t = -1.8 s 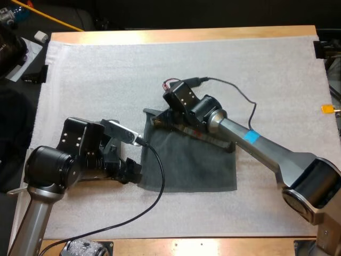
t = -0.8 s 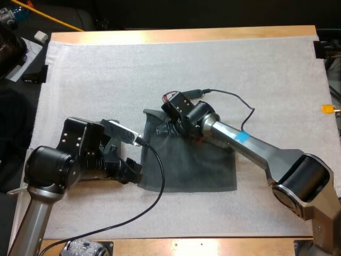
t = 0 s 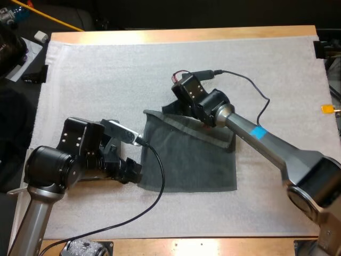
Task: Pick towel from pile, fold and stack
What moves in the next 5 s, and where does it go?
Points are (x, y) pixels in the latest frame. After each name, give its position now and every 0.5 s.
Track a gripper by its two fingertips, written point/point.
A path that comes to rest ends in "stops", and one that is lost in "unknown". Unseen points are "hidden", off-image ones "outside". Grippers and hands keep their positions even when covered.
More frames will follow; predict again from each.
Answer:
right gripper: (163, 110)/(165, 112) (158, 141)/(160, 142) (158, 135)/(160, 138) (158, 107)/(160, 109) (171, 119)/(173, 122) (184, 132)/(186, 134) (195, 142)/(196, 144) (195, 138)/(196, 140) (197, 127)/(199, 129) (202, 112)/(203, 114) (199, 118)/(200, 121)

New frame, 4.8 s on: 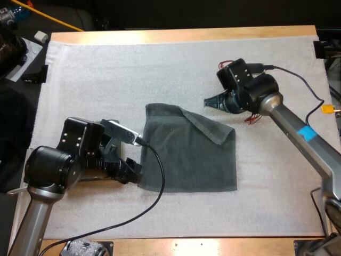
right gripper: (204, 102)/(206, 105) (195, 132)/(196, 134) (192, 140)/(193, 142) (196, 119)/(198, 121) (202, 94)/(204, 96) (207, 100)/(208, 102) (201, 123)/(202, 125) (200, 145)/(202, 147) (197, 141)/(199, 143) (191, 115)/(193, 117) (194, 98)/(196, 100)

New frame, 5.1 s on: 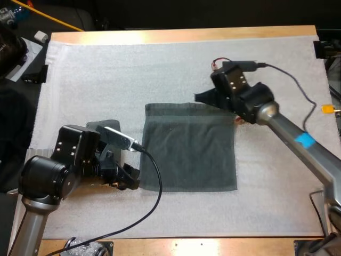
left gripper: (139, 174)/(136, 182) (140, 174)/(137, 182) (137, 178)/(133, 189) (133, 195)/(130, 207) (133, 203)/(130, 213) (134, 206)/(131, 215) (135, 204)/(132, 213) (137, 202)/(132, 212) (143, 198)/(138, 205) (152, 194)/(147, 195) (156, 191)/(151, 194)
right gripper: (194, 97)/(197, 99) (222, 126)/(225, 128) (244, 170)/(247, 172) (241, 195)/(247, 193) (236, 196)/(242, 198) (232, 193)/(237, 199) (229, 187)/(233, 193) (226, 182)/(228, 187) (226, 182)/(228, 186) (229, 186)/(231, 188) (229, 186)/(231, 188)

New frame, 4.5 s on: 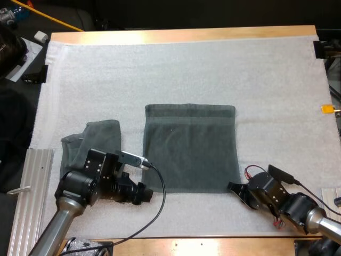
dark grey towel: (191, 149) (191, 149) (191, 149) (191, 149) (192, 157) (191, 163) (192, 150) (191, 143) stops
left gripper: (152, 194)/(147, 195) (156, 191)/(151, 194) (159, 187)/(154, 192) (161, 186)/(157, 192) (158, 203)/(154, 207) (161, 198)/(158, 201) (163, 162)/(160, 163) (158, 143)/(156, 145) (155, 135)/(154, 137) (155, 130)/(152, 133) (161, 120)/(151, 128)
right gripper: (229, 186)/(231, 188) (229, 186)/(231, 188) (229, 186)/(231, 188) (228, 186)/(230, 188) (230, 190)/(232, 192) (226, 191)/(229, 193) (238, 156)/(238, 162) (241, 130)/(239, 140) (239, 124)/(236, 134) (239, 121)/(236, 131) (228, 117)/(234, 128)

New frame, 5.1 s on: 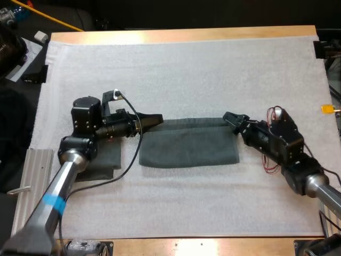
dark grey towel: (190, 143) (190, 143) (190, 143) (190, 143) (190, 143) (190, 143) (190, 143) (194, 144) (211, 147) (221, 149) (230, 152)
left gripper: (163, 118)/(151, 126) (150, 138)/(139, 147) (142, 158)/(132, 168) (139, 170)/(130, 181) (138, 171)/(130, 181) (138, 172)/(129, 182) (139, 172)/(129, 182) stops
right gripper: (225, 116)/(233, 127) (235, 121)/(241, 133) (247, 127)/(250, 136) (253, 131)/(254, 135) (244, 133)/(248, 133) (233, 136)/(240, 133) (220, 140)/(227, 136) (223, 144)/(224, 141) (232, 141)/(234, 144) (230, 144)/(232, 147) (228, 148)/(231, 150)

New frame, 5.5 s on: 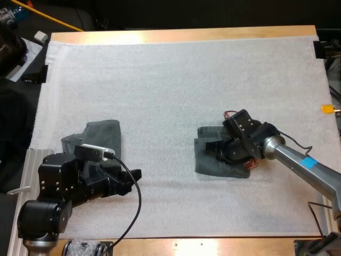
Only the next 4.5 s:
left gripper: (141, 174)/(131, 183) (141, 174)/(131, 183) (141, 174)/(131, 183) (141, 174)/(131, 183) (141, 174)/(131, 183) (141, 174)/(131, 183) (143, 173)/(133, 182) (166, 162)/(152, 169) (196, 155)/(184, 157) (208, 151)/(198, 152)
right gripper: (206, 146)/(208, 149) (200, 147)/(202, 153) (195, 150)/(197, 157) (189, 155)/(192, 161) (183, 159)/(187, 165) (212, 167)/(219, 170) (237, 173)/(241, 182) (248, 171)/(250, 182) (249, 173)/(251, 185) (250, 175)/(251, 186)

